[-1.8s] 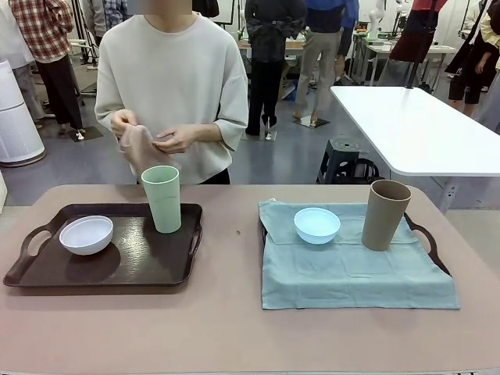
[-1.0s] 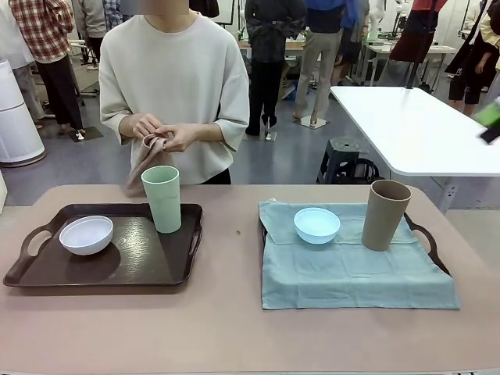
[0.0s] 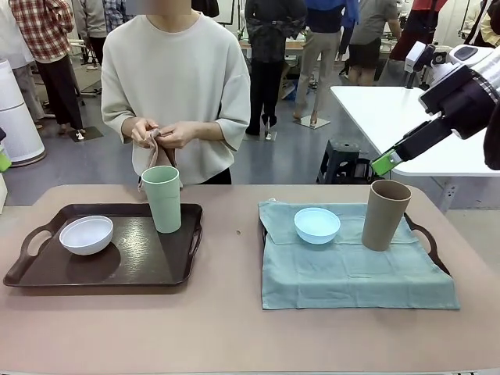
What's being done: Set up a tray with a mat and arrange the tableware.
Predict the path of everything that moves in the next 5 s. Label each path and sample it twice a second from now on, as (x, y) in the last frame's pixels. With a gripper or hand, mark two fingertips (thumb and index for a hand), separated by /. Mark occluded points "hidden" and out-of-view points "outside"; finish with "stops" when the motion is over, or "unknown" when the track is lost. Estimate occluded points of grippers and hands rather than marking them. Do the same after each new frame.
beige cloth mat: (159, 162) (165, 160) (164, 160) (161, 160) (151, 156) (140, 152) (138, 139) (152, 141) (159, 139) (161, 134) (152, 136)
hand on the left: (155, 129)/(150, 139) (152, 128)/(148, 138) (150, 128)/(146, 136) (141, 130)/(136, 135) (119, 113)/(114, 117) (97, 96)/(93, 100) (102, 74)/(103, 82) (136, 83)/(138, 91) (147, 93)/(149, 100) (139, 98)/(142, 105) (134, 83)/(132, 92)
hand on the right: (159, 131)/(156, 138) (159, 131)/(155, 138) (161, 131)/(158, 136) (179, 136)/(179, 141) (192, 150)/(191, 156) (205, 164)/(202, 171) (201, 159)/(197, 166) (169, 122)/(168, 131) (160, 96)/(156, 98) (171, 91)/(167, 95) (176, 104)/(173, 109)
robot's left gripper: (4, 169)/outside (16, 163)/outside (46, 176)/(10, 170) (66, 200)/(32, 194) (69, 197)/(35, 192) (69, 199)/(36, 193) (65, 202)/(33, 195) (56, 207)/(25, 200) (62, 218)/(34, 210) (70, 226)/(43, 217) (75, 231)/(48, 221)
robot's right gripper: (379, 166)/(375, 171) (341, 155)/(339, 175) (248, 149)/(247, 171) (219, 150)/(211, 166) (214, 156)/(207, 171) (211, 154)/(205, 170) (210, 173)/(210, 191) (199, 190)/(198, 208) (191, 193)/(189, 211) (185, 195)/(182, 213) (180, 200)/(178, 218)

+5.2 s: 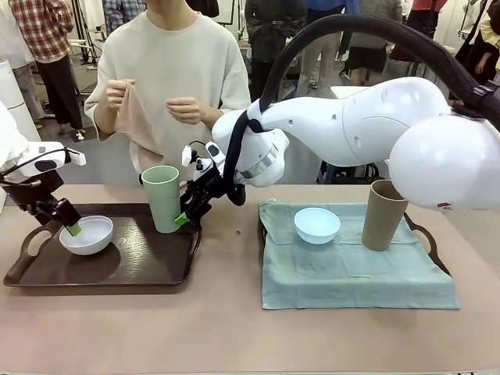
white bowl: (86, 235) (86, 235) (86, 235) (86, 235) (86, 235) (85, 234) (85, 230) (85, 226) (76, 195) (68, 172) (63, 165)
light green cup: (163, 198) (163, 198) (162, 199) (160, 200) (159, 201) (158, 202) (158, 202) (157, 196) (150, 168) (144, 146) (141, 137)
beige cloth mat: (145, 135) (146, 138) (146, 140) (145, 142) (145, 145) (148, 147) (151, 151) (153, 152) (151, 142) (147, 132) (144, 126)
hand on the left: (134, 81)/(127, 88) (139, 91)/(134, 97) (145, 96)/(139, 102) (146, 99)/(138, 104) (145, 105)/(139, 109) (139, 107)/(133, 113) (141, 112)/(136, 118) (138, 115)/(133, 121) (101, 101)/(100, 106) (70, 83)/(72, 90) (55, 71)/(57, 79)
hand on the right: (168, 101)/(166, 106) (152, 99)/(149, 103) (149, 98)/(143, 104) (150, 101)/(144, 107) (151, 106)/(146, 111) (159, 111)/(154, 116) (159, 117)/(152, 122) (161, 119)/(154, 124) (206, 123)/(201, 129) (234, 122)/(231, 129) (236, 115)/(234, 122)
robot's left gripper: (75, 232)/(49, 222) (75, 235)/(49, 224) (76, 235)/(50, 225) (82, 233)/(56, 224) (74, 228)/(64, 226) (71, 228)/(69, 227) (71, 226)/(70, 226) (70, 225)/(69, 225) (61, 196)/(59, 196) (44, 161)/(42, 160) (41, 160)/(39, 160)
robot's right gripper: (180, 202)/(178, 220) (170, 202)/(168, 219) (165, 204)/(163, 220) (164, 204)/(162, 220) (159, 213)/(158, 218) (160, 210)/(159, 220) (160, 209)/(159, 220) (160, 207)/(160, 220) (155, 178)/(153, 191) (146, 150)/(143, 167) (147, 149)/(144, 165)

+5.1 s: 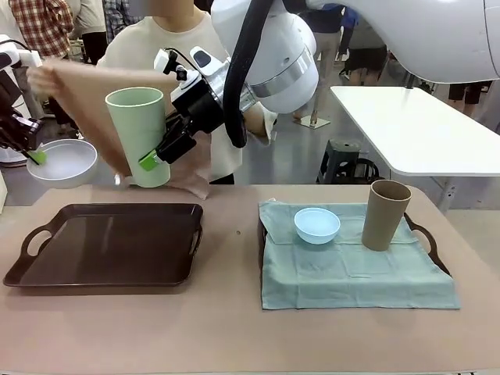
white bowl: (62, 163) (62, 163) (62, 163) (62, 163) (62, 163) (62, 163) (62, 165) (69, 188) (83, 207) (88, 214) (90, 218)
light green cup: (141, 135) (141, 135) (141, 135) (141, 135) (141, 135) (141, 135) (142, 136) (147, 165) (145, 189) (148, 200) (152, 208)
beige cloth mat: (143, 125) (122, 184) (107, 223) (104, 252) (105, 256) stops
hand on the left: (52, 69)/(54, 77) (25, 156)/(22, 166) (7, 220)/(3, 228) (25, 223)/(14, 235) (59, 204)/(52, 211) (97, 187)/(91, 194) outside outside outside outside (155, 187)/(152, 196)
hand on the right: (237, 113)/(234, 121) (210, 178)/(214, 188) (188, 225)/(190, 236) (193, 221)/(203, 235) (200, 203)/(207, 211) (208, 184)/(210, 192) (229, 183)/(233, 192) (239, 186)/(243, 195) (242, 187)/(246, 195) outside outside
robot's left gripper: (42, 160)/(40, 160) (42, 160)/(40, 160) (42, 160)/(40, 160) (42, 160)/(40, 160) (42, 160)/(40, 160) (42, 160)/(40, 160) (42, 161)/(40, 160) (49, 186)/(47, 186) (65, 205)/(64, 205) (69, 208)/(67, 208) (71, 216)/(70, 216)
robot's right gripper: (146, 149)/(143, 166) (147, 149)/(144, 166) (147, 149)/(144, 166) (147, 149)/(143, 166) (147, 149)/(143, 166) (147, 149)/(143, 166) (147, 149)/(144, 166) (149, 175)/(149, 192) (145, 199)/(145, 215) (145, 202)/(145, 217) (154, 213)/(155, 228)

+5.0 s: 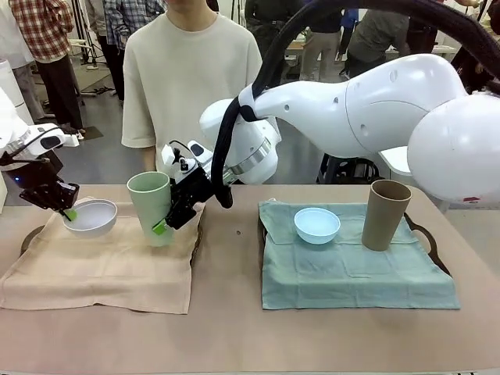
white bowl: (90, 218) (97, 222) (102, 226) stops
robot's left gripper: (71, 216)/(70, 216) (79, 221)/(78, 221) (84, 224)/(83, 224) (95, 224)/(74, 224) (93, 222)/(72, 222) (95, 218)/(65, 219) (83, 196)/(52, 194) (83, 179)/(47, 173) stops
robot's right gripper: (154, 213)/(155, 228) (155, 219)/(158, 236) (155, 218)/(157, 235) (155, 217)/(157, 235) (168, 210)/(167, 226) (199, 200)/(196, 213) (240, 194)/(223, 202) (288, 193)/(251, 193) (294, 189)/(253, 188) stops

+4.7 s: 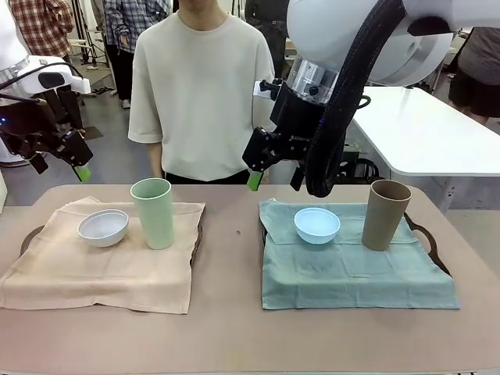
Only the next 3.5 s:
robot's left gripper: (83, 178)/(46, 171) (83, 178)/(46, 171) (70, 180)/(33, 179) (68, 163)/(34, 170) (52, 148)/(23, 164) outside outside outside
robot's right gripper: (293, 189)/(252, 188) (301, 187)/(262, 189) (443, 157)/(407, 151) (482, 170)/(453, 151) (494, 175)/(469, 149) outside outside outside

